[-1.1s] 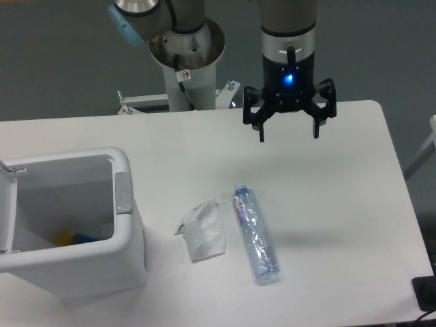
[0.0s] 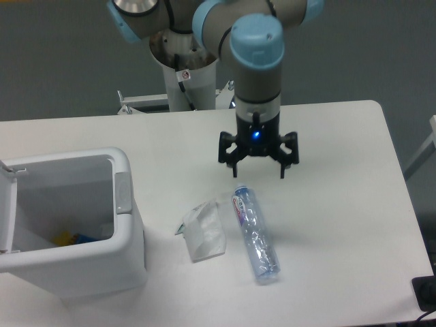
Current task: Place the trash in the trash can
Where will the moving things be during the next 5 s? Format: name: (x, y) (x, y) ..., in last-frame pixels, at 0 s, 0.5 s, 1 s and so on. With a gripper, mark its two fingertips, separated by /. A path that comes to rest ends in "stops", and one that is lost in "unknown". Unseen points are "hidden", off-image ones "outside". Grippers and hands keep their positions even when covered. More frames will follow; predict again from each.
white plastic wrapper: (203, 231) (203, 231) (203, 231) (207, 236) (215, 247) (188, 235) (157, 221) (128, 209) (113, 216) (97, 222) (84, 228)
gripper: (281, 174)/(238, 174) (232, 216)/(194, 207) (214, 232)/(178, 222) (198, 234)/(198, 234) (200, 239)/(200, 239) (221, 256)/(221, 256) (234, 224)/(234, 224) (95, 188)/(95, 188) (68, 196)/(22, 187) (136, 184)/(73, 182) (285, 201)/(242, 216)

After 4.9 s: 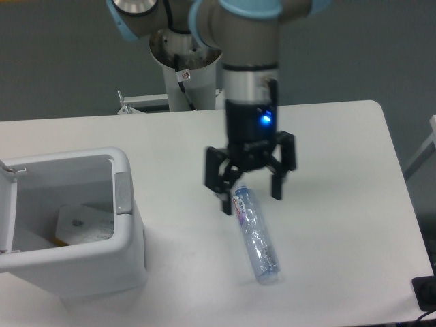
clear plastic bottle: (255, 234) (255, 234) (255, 234) (255, 234) (255, 234) (257, 232) (264, 232) (250, 241) (162, 220) (60, 220) (77, 229)
gripper: (278, 199)/(233, 214) (296, 217)/(254, 225) (288, 247)/(251, 253) (282, 251)/(246, 257) (281, 255)/(248, 261) (275, 258)/(252, 262) (285, 260)/(260, 264) (286, 274)/(249, 274) (172, 238)/(122, 229) (47, 253)/(3, 238) (106, 221)/(33, 203)

